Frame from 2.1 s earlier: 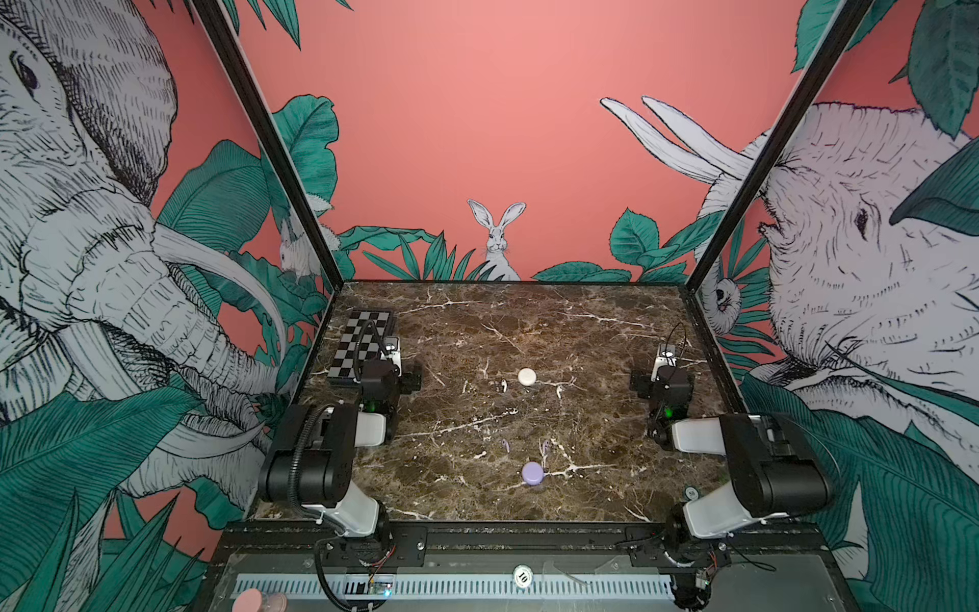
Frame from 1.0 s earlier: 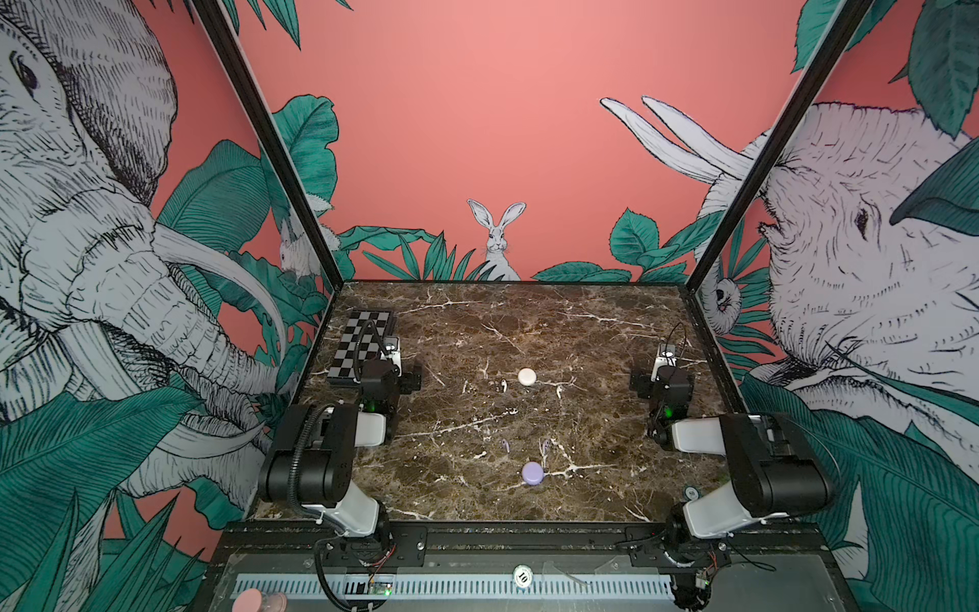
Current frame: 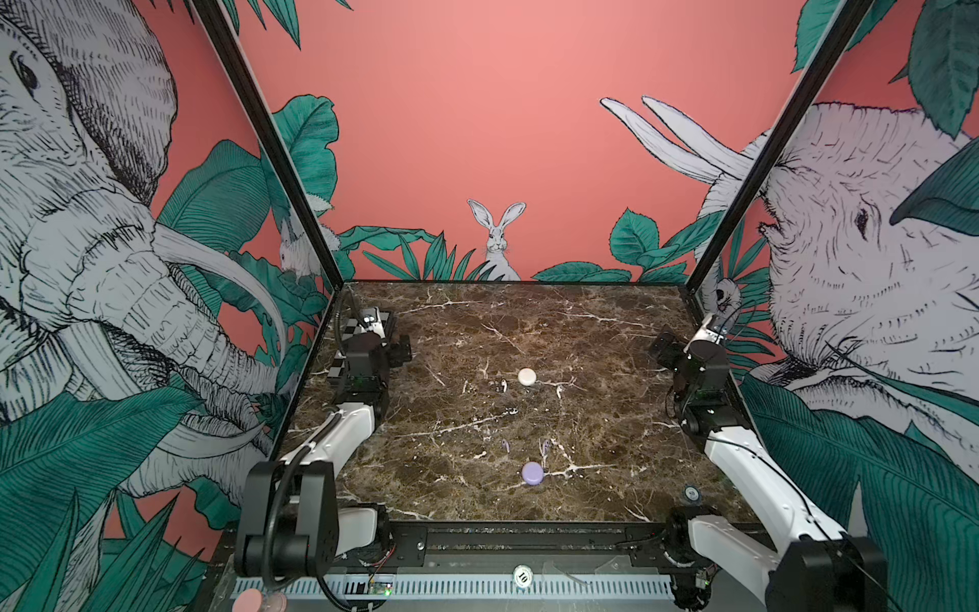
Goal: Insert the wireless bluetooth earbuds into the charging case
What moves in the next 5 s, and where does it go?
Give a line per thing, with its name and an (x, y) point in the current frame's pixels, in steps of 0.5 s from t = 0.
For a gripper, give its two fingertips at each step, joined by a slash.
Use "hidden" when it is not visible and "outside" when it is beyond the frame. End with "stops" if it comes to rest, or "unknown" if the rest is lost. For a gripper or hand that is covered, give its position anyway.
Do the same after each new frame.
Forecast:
robot's left gripper: (359, 336)/(399, 332) (359, 342)/(394, 322) (407, 371)/(444, 360) (430, 387)/(470, 387) (446, 404)/(485, 407) (473, 411)/(512, 415) (500, 441)/(540, 452) (509, 466)/(545, 480) (519, 465)/(553, 478) stops
robot's right gripper: (665, 326)/(704, 344) (665, 330)/(695, 355) (638, 339)/(673, 359) (631, 351)/(668, 368) (628, 353)/(666, 368) (620, 357)/(657, 370) (618, 354)/(655, 367) stops

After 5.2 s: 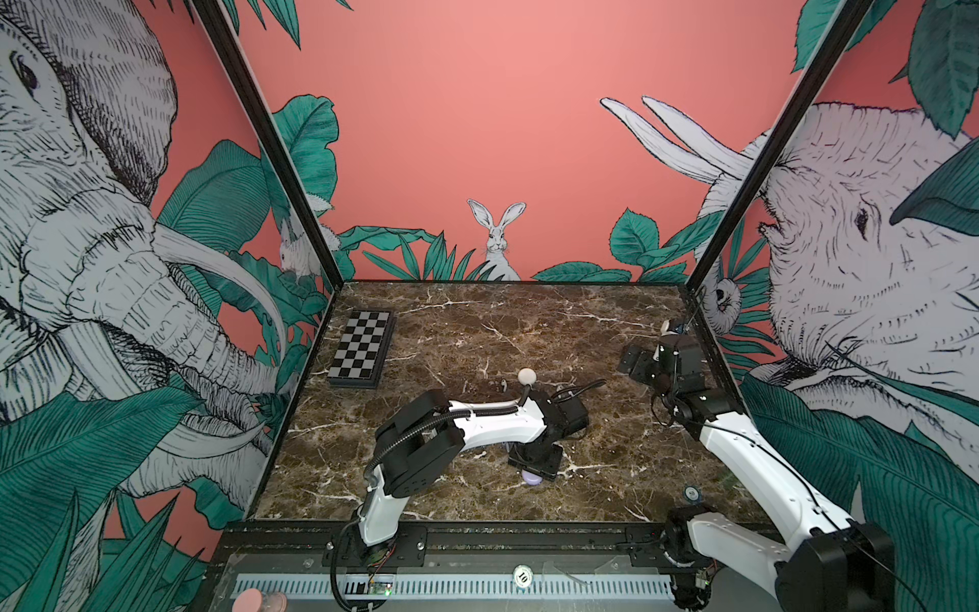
robot's left gripper: (522, 467)/(546, 477) (522, 469)/(543, 477) (519, 463)/(538, 472) (514, 401)/(530, 418) (494, 377)/(503, 398) (510, 409)/(514, 433) (514, 412)/(519, 435) stops
robot's right gripper: (624, 349)/(662, 362) (624, 349)/(661, 362) (622, 349)/(660, 363) (617, 343)/(655, 355) (579, 359)/(607, 364) (546, 393)/(569, 388) (536, 408)/(552, 405) (524, 416)/(537, 413) (516, 421)/(527, 419) (511, 426)/(520, 425) (511, 426)/(517, 425)

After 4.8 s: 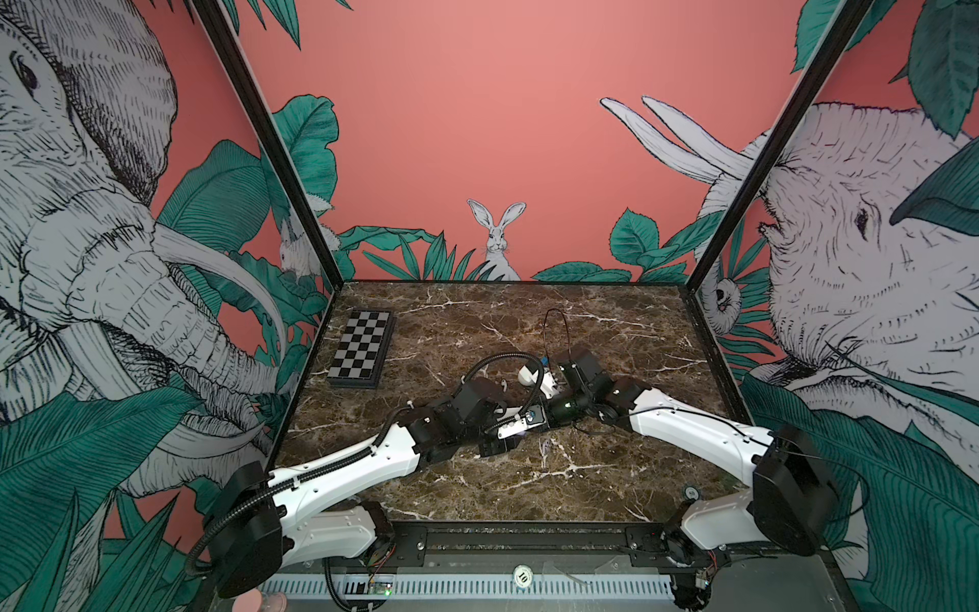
robot's left gripper: (517, 414)/(522, 437) (516, 409)/(521, 434) (512, 398)/(523, 442) (493, 397)/(508, 438) (514, 420)/(519, 448) (518, 431)/(519, 446) (520, 436)/(520, 445) (519, 433)/(520, 449) (519, 435)/(519, 448) stops
robot's right gripper: (511, 427)/(518, 426) (511, 425)/(516, 424) (521, 419)/(526, 417) (529, 425)/(531, 420) (523, 432)/(524, 426) (523, 442)/(523, 435) (525, 446)/(525, 439) (525, 437)/(526, 428) (521, 437)/(522, 429) stops

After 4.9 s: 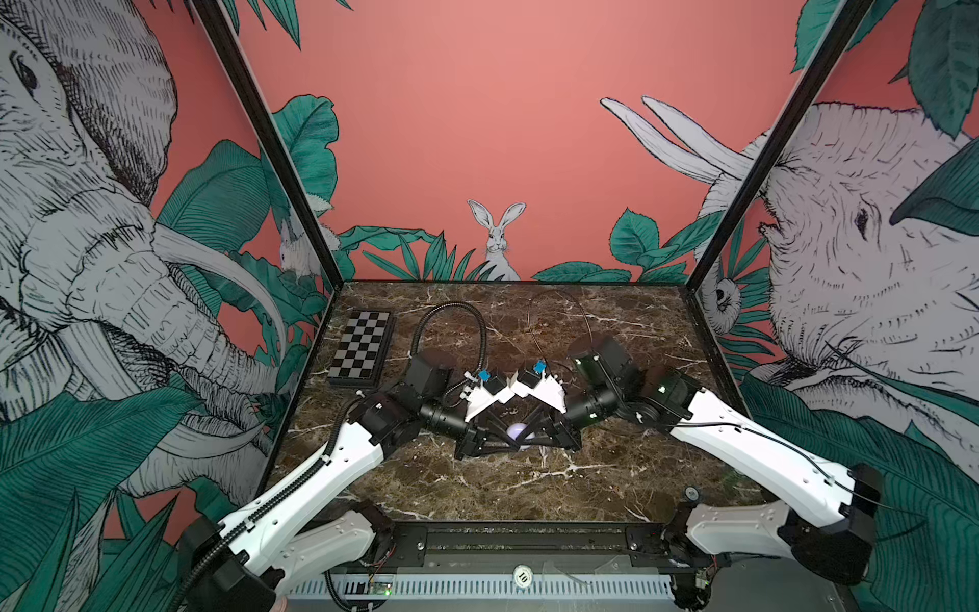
purple charging case: (517, 436) (517, 435) (517, 436) (517, 436) (518, 438) (518, 439) (517, 438) (516, 438) (514, 430) (512, 418) (510, 410)
robot's left gripper: (518, 441)/(518, 449) (517, 440)/(517, 448) (515, 441)/(515, 450) (517, 441)/(517, 449) (517, 439)/(517, 455) (516, 439)/(517, 453) (517, 440)/(517, 452) (517, 442)/(517, 451) (517, 435)/(518, 443) (510, 414)/(513, 423) (513, 415)/(515, 424)
robot's right gripper: (518, 441)/(519, 432) (517, 441)/(519, 424) (521, 444)/(524, 419) (523, 446)/(523, 440) (524, 447)/(524, 439) (524, 447)/(525, 440) (523, 447)/(524, 440) (522, 448)/(523, 440) (527, 456)/(532, 413) (549, 432)/(565, 384) (535, 426)/(553, 375)

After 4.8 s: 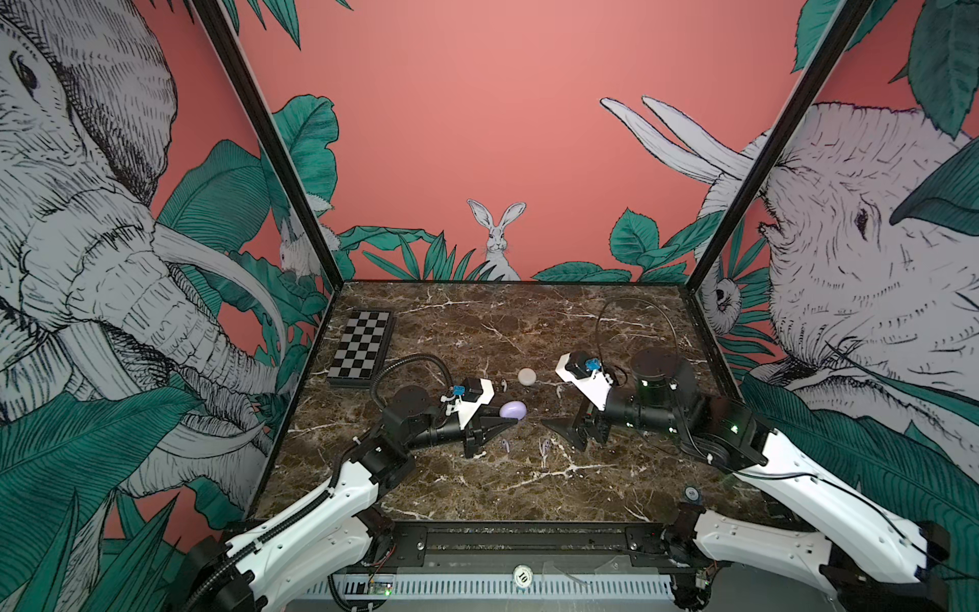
robot's left gripper: (514, 412)/(517, 421) (509, 409)/(513, 418) (516, 416)/(519, 425) (520, 425)/(523, 434) (521, 428)/(523, 437) (521, 428)/(523, 438) (522, 430)/(523, 439) (521, 431)/(523, 440) (522, 436)/(523, 446) (514, 428)/(516, 439) (505, 425)/(508, 435)
robot's right gripper: (541, 423)/(560, 376) (526, 427)/(543, 374) (521, 430)/(535, 378) (523, 426)/(537, 374) (522, 430)/(535, 377) (520, 431)/(533, 379) (521, 430)/(534, 378) (522, 428)/(535, 376) (523, 421)/(538, 370) (536, 391)/(568, 346) (549, 361)/(589, 346)

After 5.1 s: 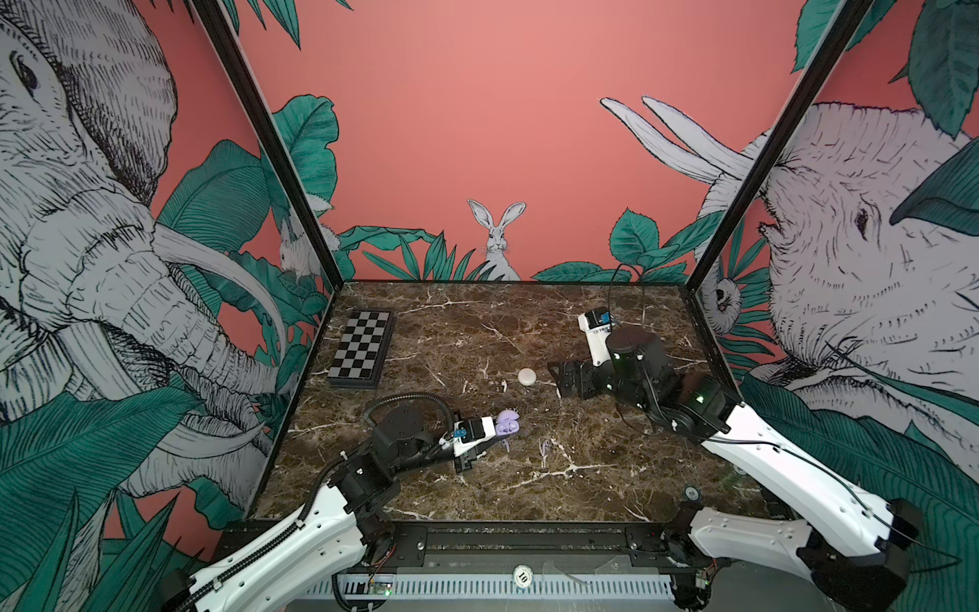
robot's right gripper: (549, 365)/(588, 354) (545, 397)/(577, 399) (540, 416)/(568, 419) (538, 430)/(562, 432) (537, 437)/(554, 438) (538, 437)/(552, 437) (538, 439)/(551, 439) stops

